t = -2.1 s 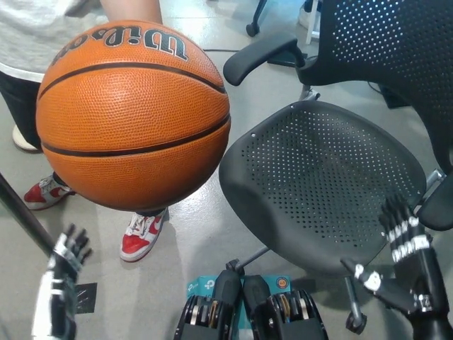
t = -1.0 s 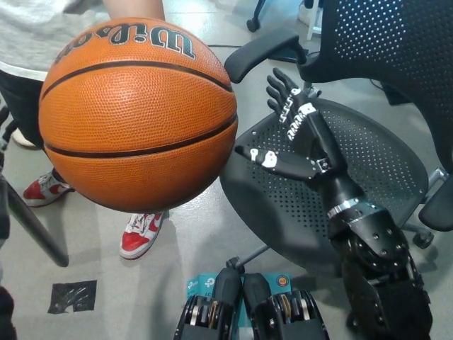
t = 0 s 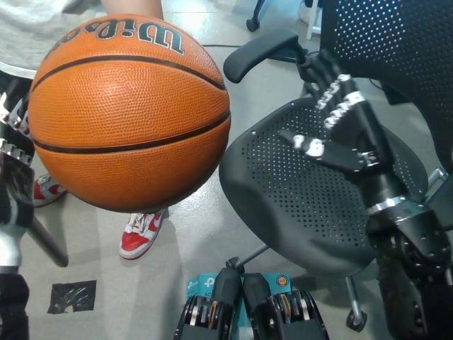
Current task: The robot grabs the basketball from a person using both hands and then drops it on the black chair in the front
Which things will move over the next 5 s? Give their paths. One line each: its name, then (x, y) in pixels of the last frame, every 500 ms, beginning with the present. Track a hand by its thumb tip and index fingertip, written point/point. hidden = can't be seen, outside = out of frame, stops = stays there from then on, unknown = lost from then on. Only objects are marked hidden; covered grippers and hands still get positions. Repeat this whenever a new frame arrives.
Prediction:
orange basketball: (130, 113) (136, 113) (141, 116) (146, 122) (147, 130) (146, 133) (147, 134) (151, 128) (162, 118) (174, 107) (227, 42)
left robot hand: (0, 127)/(16, 81) (0, 128)/(21, 81) (1, 132)/(28, 86) (3, 137)/(36, 94) (8, 140)/(42, 99) (7, 140)/(40, 99) (12, 137)/(42, 99) (47, 123)/(59, 93) (90, 102)/(81, 77) (103, 88)/(93, 67) (147, 11)/(128, 8)
right robot hand: (280, 132)/(311, 57) (292, 114)/(321, 47) (269, 115)/(290, 52) (244, 124)/(257, 61) (235, 120)/(238, 50) (234, 120)/(236, 45) (214, 126)/(228, 55) (212, 116)/(227, 57) (219, 106)/(239, 56) (233, 91)/(256, 48) (299, 14)/(323, 6)

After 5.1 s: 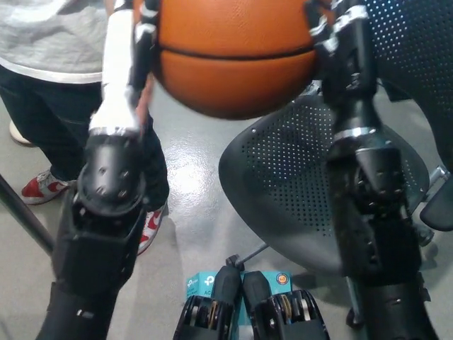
orange basketball: (235, 33) (310, 34) (345, 61) (344, 91) (339, 106) (343, 102) (350, 138) (350, 137) (360, 111) (371, 129) (358, 133)
left robot hand: (153, 0)/(133, 0) (245, 0)/(225, 0) (301, 9)/(280, 14) (306, 36)/(283, 52) (302, 54)/(279, 71) (302, 57)/(280, 73) (318, 52)/(299, 67) (314, 37)/(295, 50) (276, 59)/(268, 58) (222, 126)/(230, 99) (113, 219)/(119, 193)
right robot hand: (309, 3)/(333, 0) (380, 0)/(406, 0) (414, 24)/(432, 18) (407, 55)/(423, 63) (400, 67)/(414, 77) (403, 59)/(423, 68) (430, 17)/(449, 23) outside outside (424, 73)/(444, 44) (344, 254)/(384, 202)
person's hand: (113, 106)/(129, 127) (55, 102)/(72, 122) (65, 109)/(81, 125) (64, 107)/(80, 123) (63, 106)/(79, 122) (66, 106)/(81, 122) (65, 105)/(80, 122) (65, 105)/(80, 122) (64, 106)/(79, 123) (55, 105)/(70, 121) (0, 99)/(14, 108)

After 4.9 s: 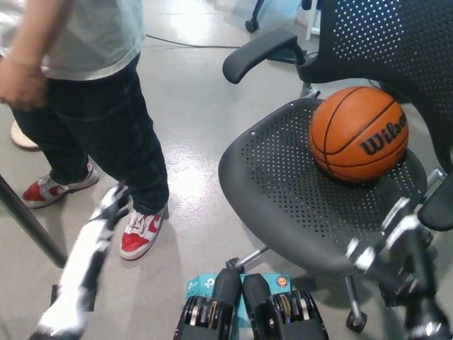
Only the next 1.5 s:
orange basketball: (359, 135) (352, 124) (352, 130) (364, 135)
left robot hand: (117, 208)/(122, 183) (91, 290)/(103, 256) (105, 300)/(117, 271) (104, 297)/(116, 266)
right robot hand: (349, 243)/(389, 193) (310, 322)/(349, 262) (313, 327)/(348, 267) (314, 314)/(348, 251)

